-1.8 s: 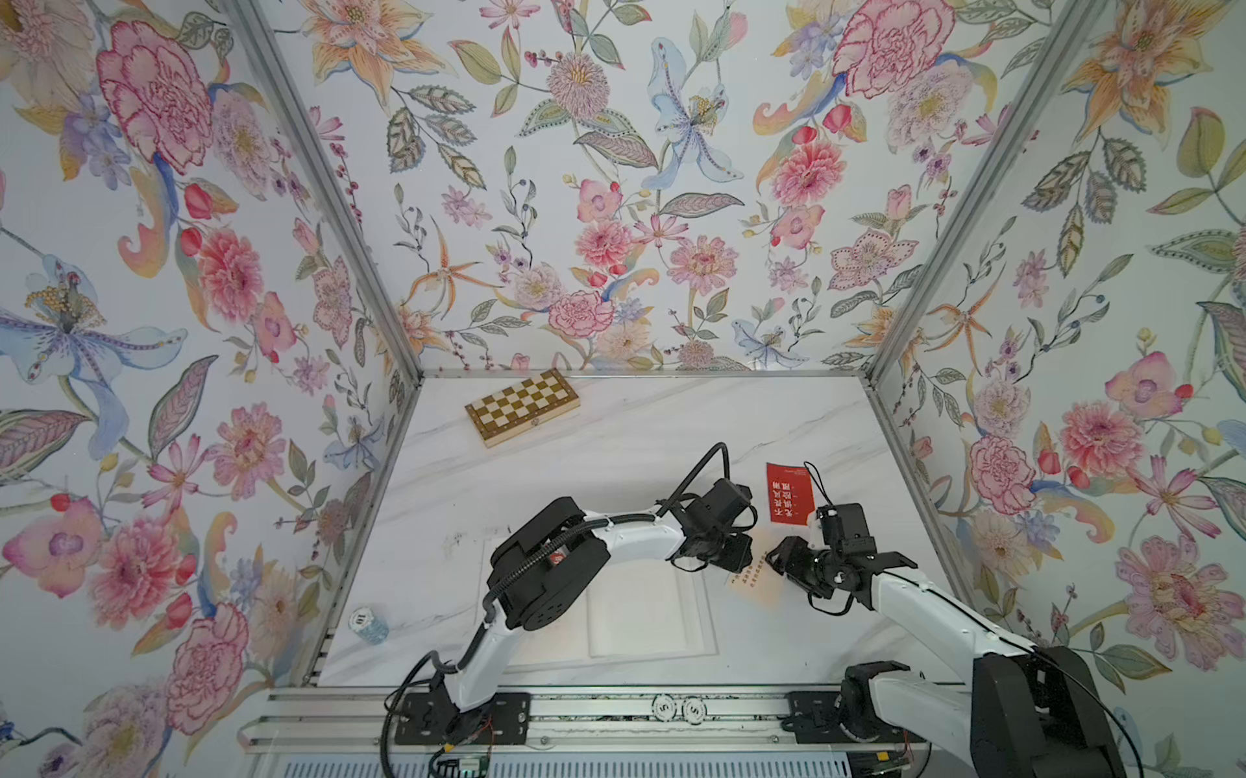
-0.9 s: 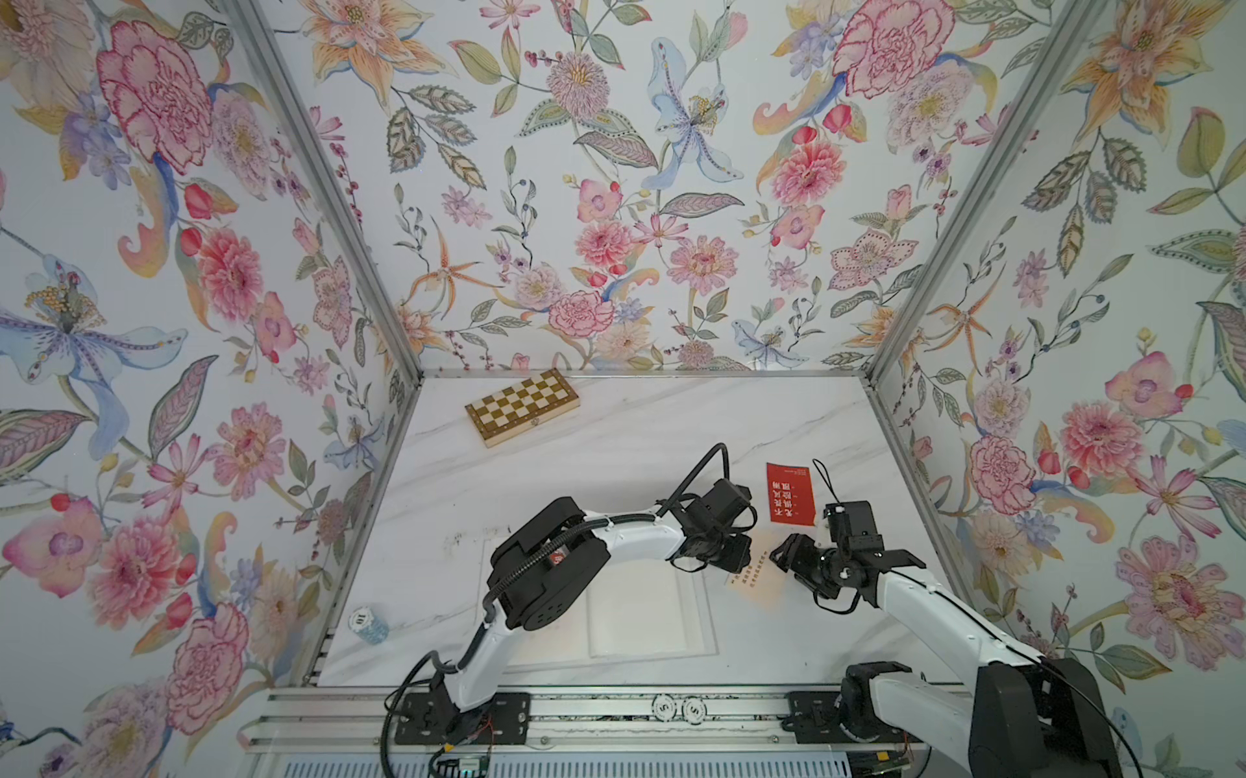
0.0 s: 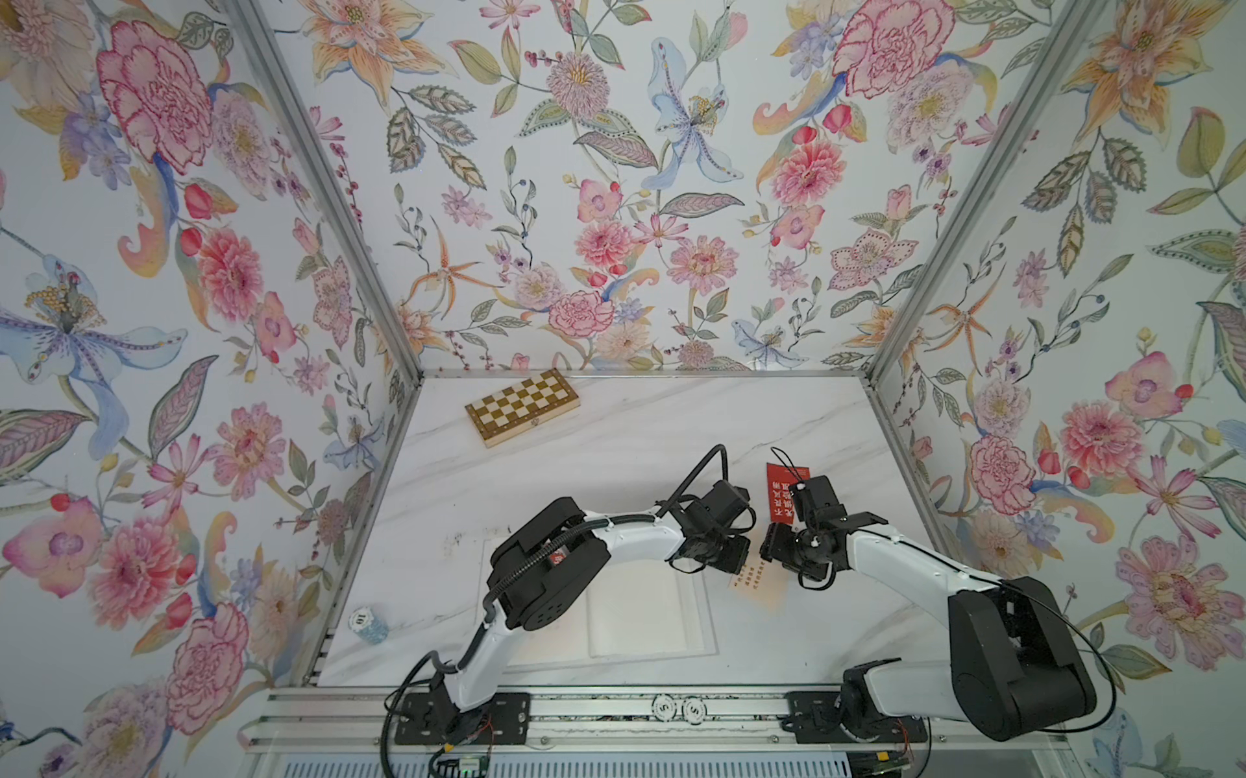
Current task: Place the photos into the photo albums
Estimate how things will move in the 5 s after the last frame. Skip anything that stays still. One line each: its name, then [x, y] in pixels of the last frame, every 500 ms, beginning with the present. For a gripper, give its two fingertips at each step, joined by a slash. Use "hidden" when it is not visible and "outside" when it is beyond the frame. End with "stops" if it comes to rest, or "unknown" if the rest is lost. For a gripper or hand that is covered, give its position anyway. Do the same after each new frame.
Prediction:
beige photo card: [765, 574] [763, 574] [762, 564] [761, 555] [751, 544] [734, 533] [717, 522] [698, 522] [692, 526] [683, 522] [661, 506]
robot's left gripper: [739, 559]/[744, 561] [739, 559]/[744, 561] [739, 558]/[744, 560] [740, 558]/[744, 560] [739, 558]/[745, 560] [712, 536]/[738, 544] [678, 507]/[706, 512] [681, 503]/[700, 504] [684, 500]/[689, 500] [684, 496]/[684, 496] [645, 473]/[645, 473]
robot's right gripper: [762, 552]/[791, 565] [758, 550]/[787, 563] [761, 536]/[787, 553] [758, 542]/[772, 553] [762, 546]/[763, 546] [765, 539]/[765, 539] [738, 520]/[738, 520] [705, 521]/[705, 521] [703, 524]/[703, 524] [702, 524]/[705, 526] [692, 528]/[701, 534]

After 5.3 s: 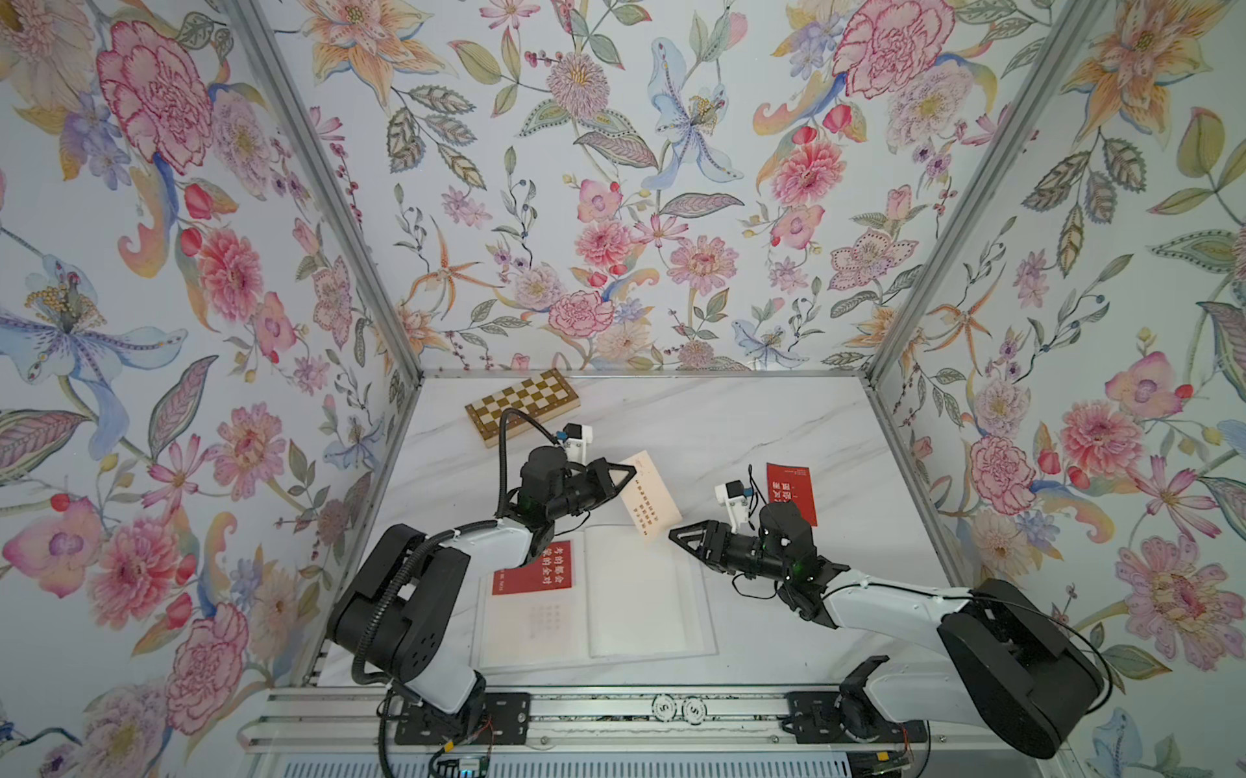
beige photo card: [646, 494] [639, 482] [630, 478] [625, 478] [619, 477] [615, 475] [624, 477] [637, 497] [637, 541] [628, 582] [624, 594]
robot's left gripper: [634, 470]/[635, 469] [626, 462]/[626, 462] [621, 464]/[622, 464] [616, 467]/[616, 467] [614, 469]/[615, 469] [611, 468]/[612, 468] [605, 478]/[614, 470] [561, 504]/[590, 496] [525, 552]/[560, 544] [507, 573]/[540, 562] [499, 576]/[532, 565]
robot's right gripper: [671, 534]/[680, 541] [647, 524]/[654, 531] [645, 502]/[648, 508] [646, 495]/[648, 500] [642, 488]/[642, 492] [640, 484]/[640, 488] [637, 485]/[637, 485] [657, 495]/[657, 495] [650, 552]/[651, 552] [635, 581]/[635, 581] [629, 593]/[630, 593]

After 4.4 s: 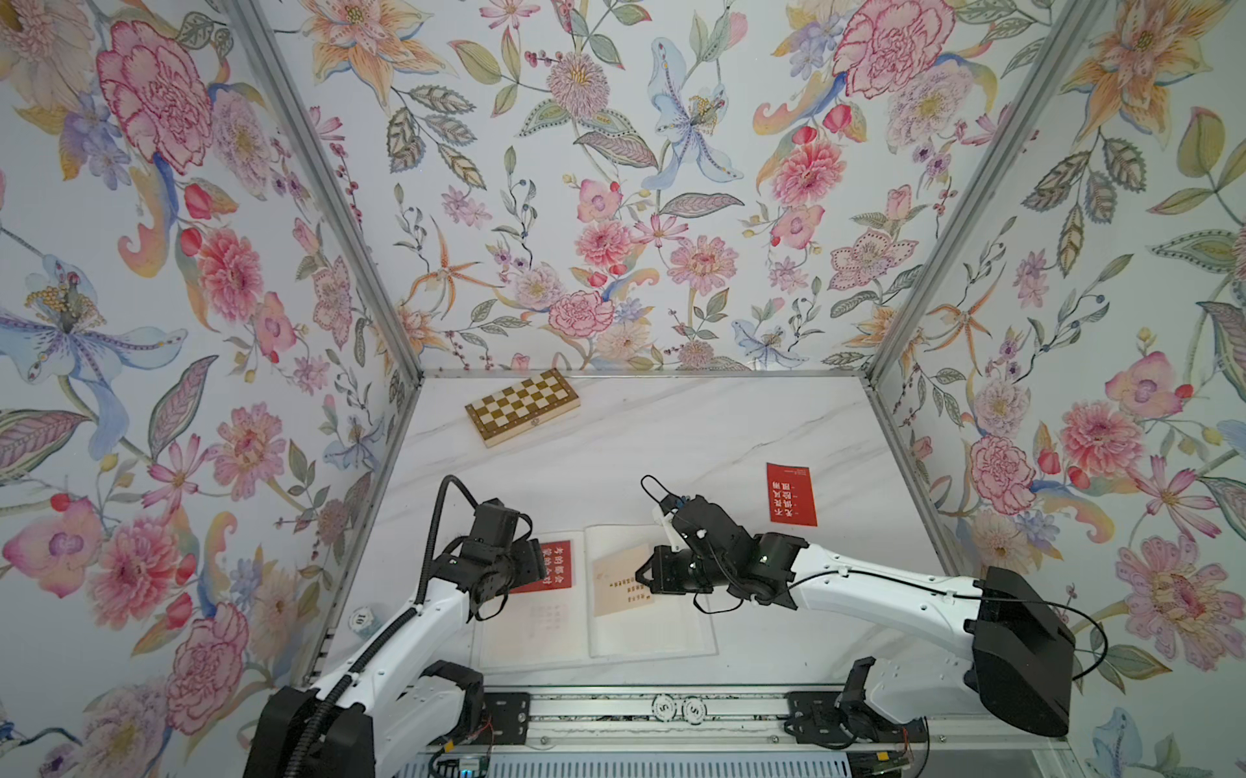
beige photo card: [629, 580] [625, 592] [621, 604] [620, 609] [622, 607] [623, 603] [621, 607] [619, 612] [609, 617] [601, 617] [597, 617]
robot's left gripper: [508, 569]/[542, 558] [502, 575]/[534, 564] [486, 573]/[518, 560] [474, 580]/[510, 563] stops
robot's right gripper: [637, 576]/[637, 576] [630, 591]/[630, 591] [629, 602]/[630, 602] [631, 606]/[632, 606] [633, 608]/[633, 608] [630, 601]/[630, 601] [628, 603]/[628, 603] [628, 606]/[629, 606] [625, 607]/[625, 607] stops

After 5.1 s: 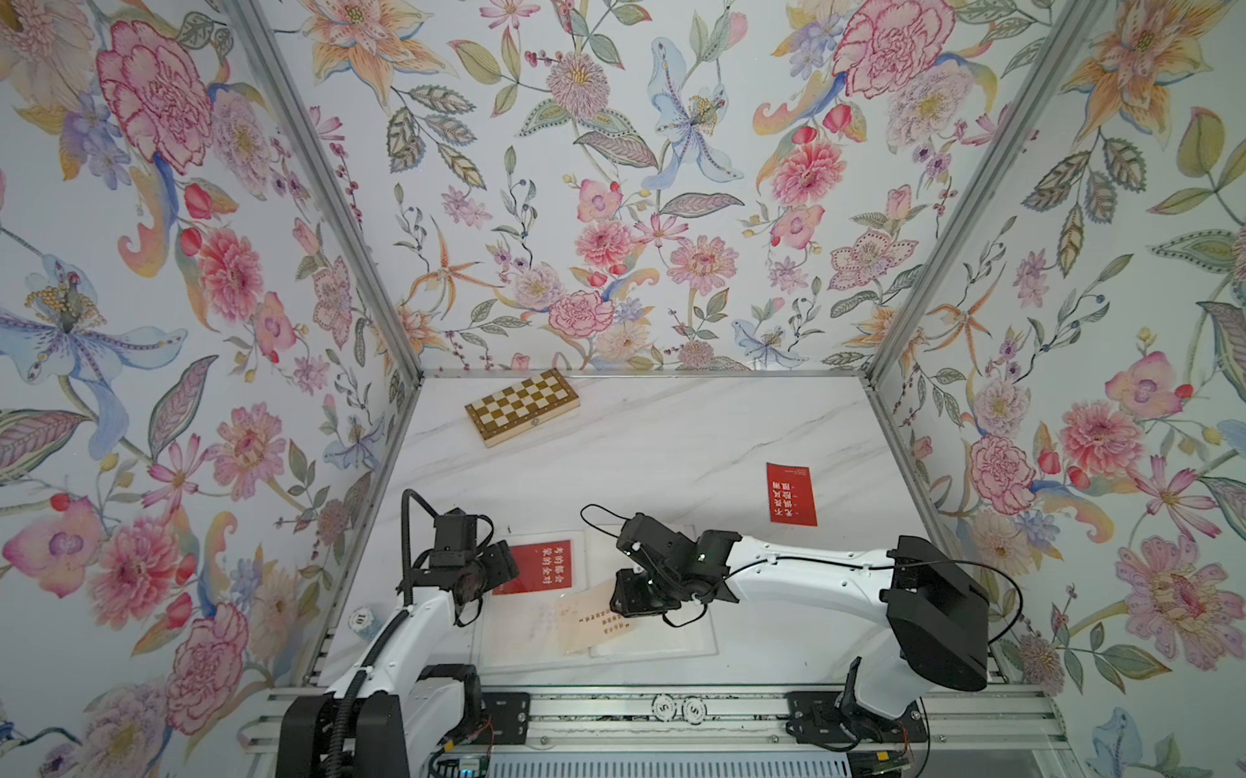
beige photo card: [596, 617] [570, 624] [548, 631] [538, 632] stops
robot's left gripper: [477, 576]/[511, 559] [479, 575]/[513, 558] [479, 575]/[514, 558] [479, 575]/[514, 558] [484, 569]/[519, 554] [485, 563]/[522, 550] [569, 549]/[604, 553] [612, 559]/[646, 567] [604, 562]/[638, 569] [589, 565]/[624, 570] [583, 570]/[617, 575]
robot's right gripper: [611, 608]/[625, 606] [585, 615]/[595, 614] [573, 628]/[584, 626] [561, 629]/[579, 626] [556, 622]/[576, 619] [578, 605]/[600, 602] [645, 562]/[667, 564] [663, 560]/[683, 563] [660, 570]/[680, 572] [649, 572]/[670, 573] [642, 575]/[661, 576]

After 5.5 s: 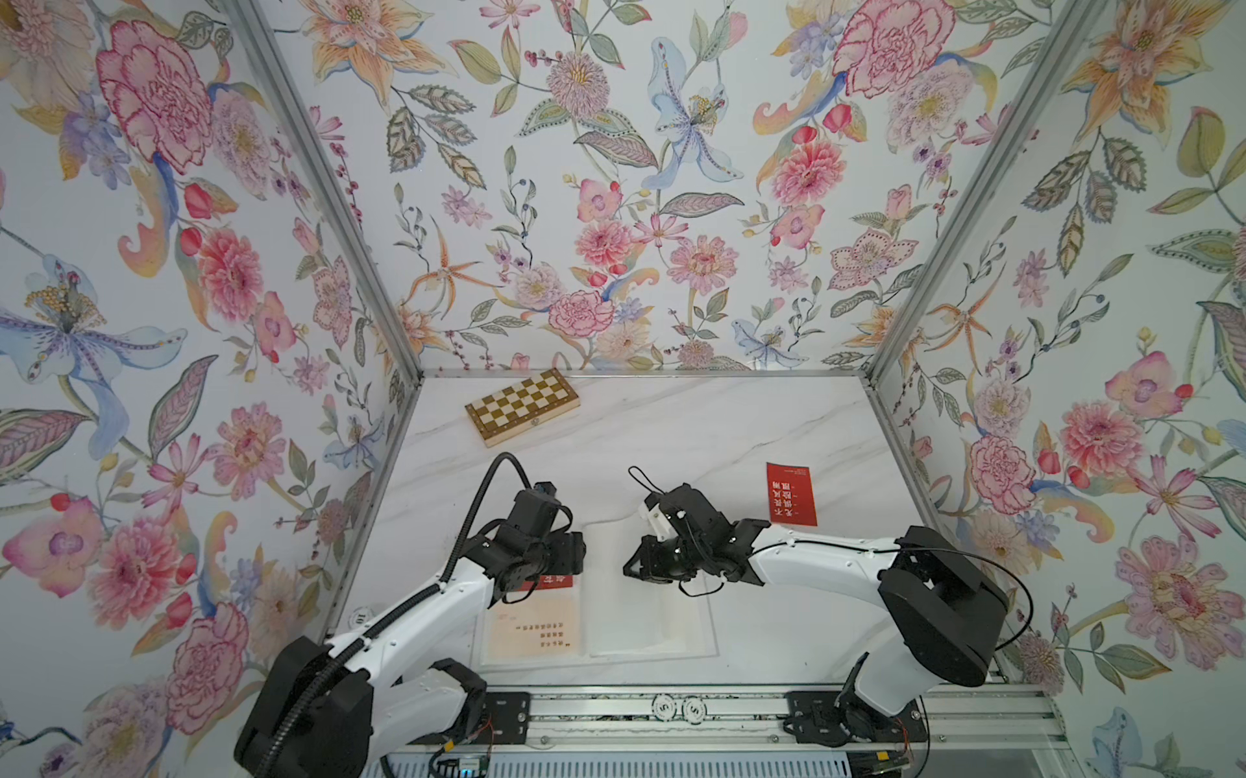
robot's left gripper: [549, 551]/[585, 550] [498, 519]/[536, 513] [471, 512]/[512, 503] [521, 508]/[559, 508] [619, 487]/[652, 495] [710, 474]/[725, 479] [757, 482]/[768, 486] [757, 488]/[772, 494] [744, 485]/[762, 490] [738, 482]/[750, 485] [743, 480]/[753, 483]
robot's right gripper: [623, 571]/[626, 572] [546, 569]/[558, 569] [491, 569]/[512, 569] [583, 542]/[603, 544] [706, 496]/[726, 505] [783, 491]/[803, 505] [799, 496]/[820, 510] [799, 488]/[820, 503] [779, 483]/[799, 496] stops

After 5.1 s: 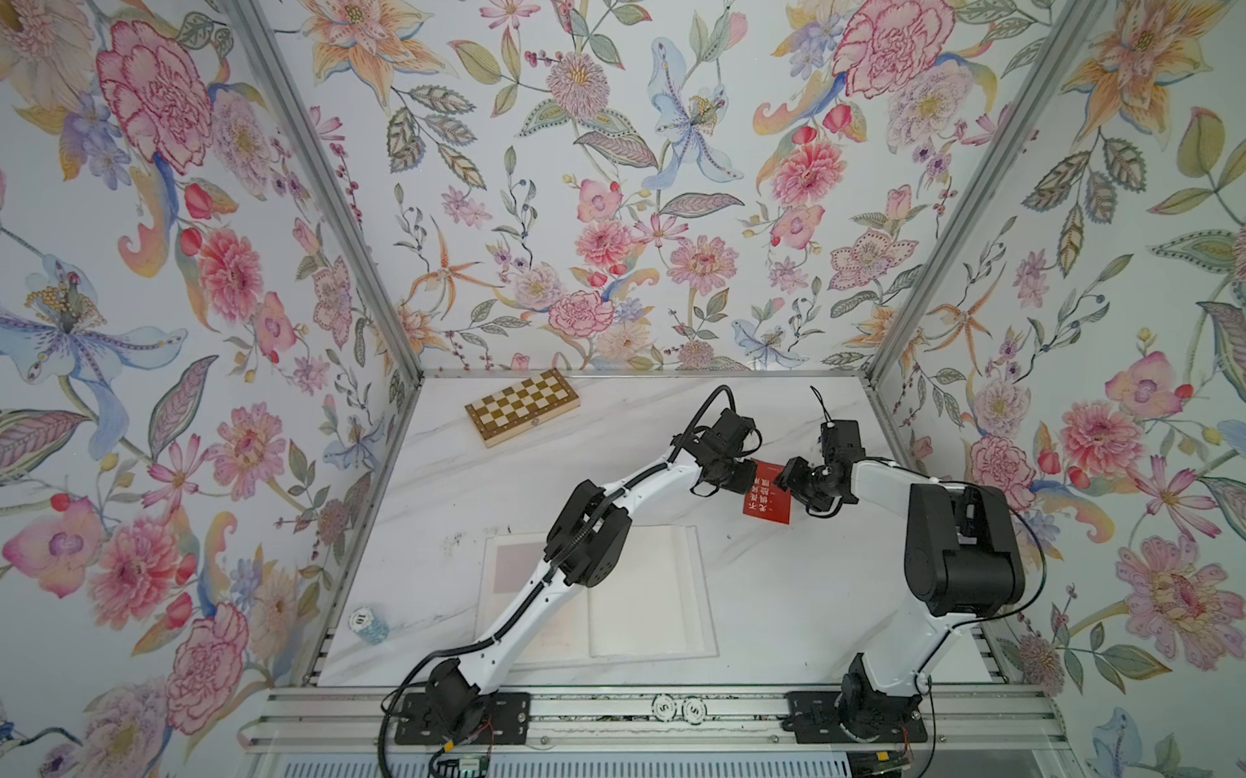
robot's right gripper: [775, 483]/[794, 495] [769, 473]/[787, 485] [763, 477]/[778, 491] [764, 467]/[778, 482] [762, 459]/[773, 473] [754, 454]/[762, 465] [748, 462]/[758, 473] [770, 464]/[794, 478] [784, 473]/[810, 488] [761, 470]/[786, 482] [749, 471]/[769, 486]

